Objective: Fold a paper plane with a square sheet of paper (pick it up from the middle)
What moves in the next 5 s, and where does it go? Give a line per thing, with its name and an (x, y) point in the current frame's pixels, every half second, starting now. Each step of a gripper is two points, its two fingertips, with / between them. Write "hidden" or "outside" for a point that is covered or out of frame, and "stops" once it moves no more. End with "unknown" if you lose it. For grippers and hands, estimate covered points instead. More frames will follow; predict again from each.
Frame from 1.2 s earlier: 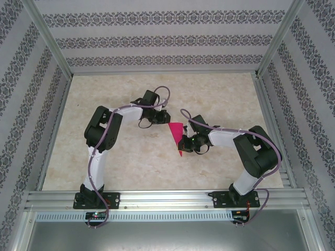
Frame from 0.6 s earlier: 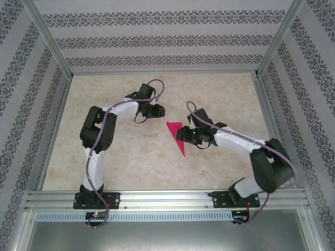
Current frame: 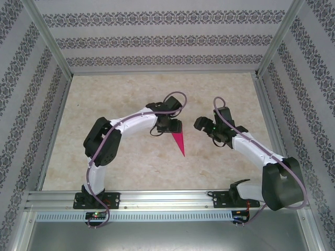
red folded paper plane: (178, 135) (178, 135) (178, 138) (185, 129) (182, 138) stops
robot's left gripper: (166, 130)/(177, 130) (169, 135)/(179, 135) (168, 139)/(170, 138) (179, 129)/(179, 129) (176, 139)/(176, 139) (174, 139)/(175, 139) stops
robot's right gripper: (197, 124)/(210, 132) (200, 129)/(213, 137) (200, 129)/(213, 136) (197, 126)/(208, 133) (188, 132)/(195, 134) (180, 135)/(186, 137) (179, 141)/(186, 142) (180, 141)/(186, 142) (179, 142)/(186, 143) (178, 147)/(184, 148) (181, 147)/(184, 147)

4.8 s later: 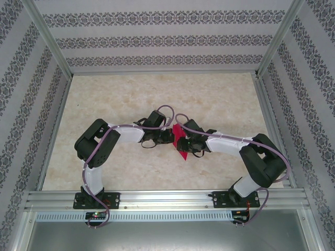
red folded paper plane: (181, 140) (183, 138) (185, 135) (183, 130) (176, 117) (175, 112) stops
robot's left gripper: (174, 140)/(174, 140) (165, 137)/(171, 137) (139, 131)/(153, 128) (134, 133)/(152, 129) (123, 131)/(141, 125) (120, 129)/(137, 124) (101, 109)/(119, 102) (85, 125)/(103, 120) (96, 116)/(114, 115) (101, 116)/(119, 117) (101, 116)/(119, 117)
robot's right gripper: (179, 147)/(184, 148) (185, 145)/(185, 146) (186, 140)/(187, 140) (184, 141)/(186, 141) (177, 122)/(177, 122) (173, 119)/(177, 119) (186, 94)/(205, 98) (231, 114)/(249, 120) (228, 108)/(246, 112) (223, 108)/(241, 111) (222, 108)/(241, 110)

